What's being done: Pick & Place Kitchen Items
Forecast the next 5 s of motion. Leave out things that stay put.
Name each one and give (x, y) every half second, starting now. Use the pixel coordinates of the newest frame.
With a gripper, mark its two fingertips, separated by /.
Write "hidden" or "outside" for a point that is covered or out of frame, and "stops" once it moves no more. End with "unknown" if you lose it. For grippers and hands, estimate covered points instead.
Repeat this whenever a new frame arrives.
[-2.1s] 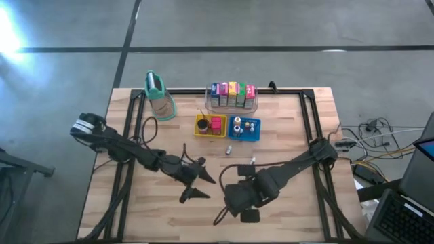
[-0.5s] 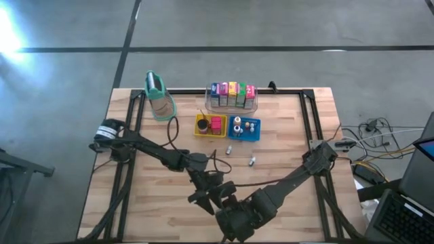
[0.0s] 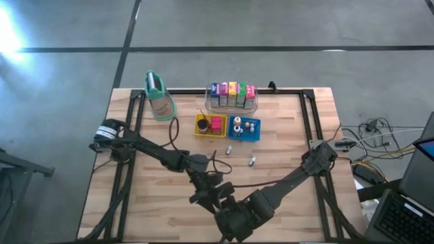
robot's left gripper: (220, 209)/(216, 214) (220, 208)/(216, 213) (219, 208)/(217, 212) (219, 209)/(217, 212) (219, 209)/(217, 212) (218, 210)/(216, 213) (219, 209)/(216, 214) (219, 209)/(217, 212) (220, 209)/(217, 212) (220, 209)/(217, 212) (210, 191)/(209, 196)
robot's right gripper: (223, 212)/(222, 209) (221, 208)/(219, 205) (220, 209)/(219, 206) (221, 210)/(219, 207) (220, 209)/(219, 206) (220, 208)/(219, 205) (221, 208)/(219, 205) (221, 207)/(220, 204) (221, 208)/(219, 203) (224, 203)/(222, 194) (244, 203)/(244, 198)

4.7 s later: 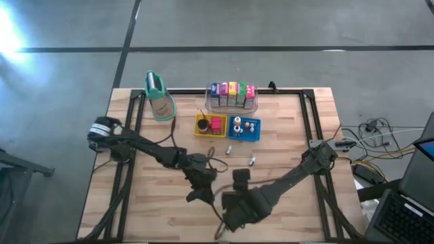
robot's left gripper: (214, 203)/(212, 206) (203, 194)/(200, 199) (200, 191)/(197, 196) (200, 191)/(197, 196) (202, 199)/(199, 207) (197, 192)/(195, 203) (191, 182)/(190, 193) (186, 176)/(184, 187) stops
robot's right gripper: (235, 196)/(235, 189) (243, 206)/(243, 202) (226, 198)/(227, 194) (226, 200)/(227, 196) (250, 209)/(252, 204) (225, 230)/(227, 222) (217, 235)/(219, 227) (214, 233)/(217, 226) (211, 233)/(213, 226) (212, 234)/(214, 229) (218, 236)/(220, 230)

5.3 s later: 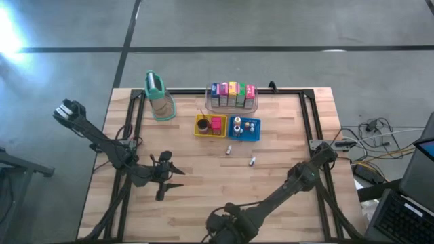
robot's left gripper: (185, 174)/(183, 185) (185, 174)/(183, 185) (185, 174)/(183, 185) (185, 174)/(183, 185) (185, 174)/(183, 185) (186, 171)/(185, 182) (186, 171)/(185, 182) (189, 161)/(189, 172) (195, 143)/(196, 153) (197, 135)/(197, 145) (195, 125)/(197, 134)
robot's right gripper: (217, 235)/(219, 229) (217, 237)/(219, 230) (217, 236)/(219, 231) (217, 236)/(218, 233) (223, 227)/(224, 224) (238, 195)/(239, 192) (253, 159)/(255, 157) (255, 130)/(257, 129) (255, 125)/(257, 123) (251, 122)/(253, 120) (246, 122)/(248, 121)

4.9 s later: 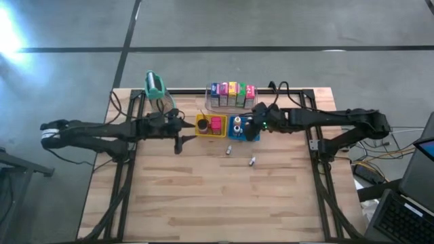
robot's right gripper: (248, 120)/(250, 119) (246, 123)/(248, 121) (246, 128)/(248, 127) (245, 135)/(247, 134) (245, 133)/(247, 132) (244, 133)/(246, 132) (244, 133)/(247, 131) (244, 133)/(247, 132) (244, 133)/(246, 132) (244, 135)/(248, 133) (252, 157)/(253, 153)

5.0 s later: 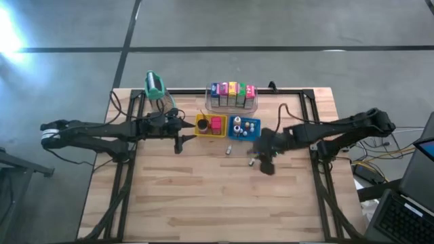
small white-capped bottle: (252, 161) (252, 161) hidden hidden hidden hidden hidden (227, 167) (227, 170) (226, 169) (225, 167)
robot's left gripper: (195, 125)/(197, 134) (195, 125)/(197, 134) (195, 124)/(197, 133) (195, 125)/(197, 133) (194, 126)/(196, 134) (194, 127)/(196, 135) (201, 145)/(201, 150) (214, 170)/(213, 171) (222, 168)/(222, 169) (226, 167)/(226, 166) (226, 170)/(226, 169)
robot's right gripper: (252, 157)/(253, 153) (259, 162)/(258, 158) (260, 163)/(256, 157) (256, 163)/(253, 158) (255, 162)/(253, 159) (253, 163)/(252, 161) (240, 159)/(238, 157) (230, 160)/(229, 158) (229, 168)/(228, 166) (230, 165)/(229, 163) (227, 162)/(226, 160)

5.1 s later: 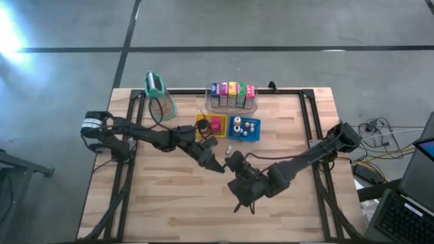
small white-capped bottle: (225, 166) (225, 166) (225, 167) (225, 167) (224, 167) (224, 166) (227, 157) (229, 148) stops
robot's left gripper: (225, 172)/(226, 171) (223, 174)/(224, 174) (223, 172)/(224, 171) (223, 171)/(224, 171) (223, 171)/(224, 171) (224, 171)/(224, 171) (225, 168)/(224, 170) (230, 145)/(230, 150) stops
robot's right gripper: (227, 161)/(226, 159) (227, 160)/(226, 158) (227, 162)/(226, 160) (226, 162)/(225, 161) (226, 162)/(225, 161) (226, 163)/(225, 160) (249, 165)/(249, 157) (251, 162)/(252, 155) (239, 154)/(239, 145) (230, 152)/(230, 144) (230, 149)/(230, 141)

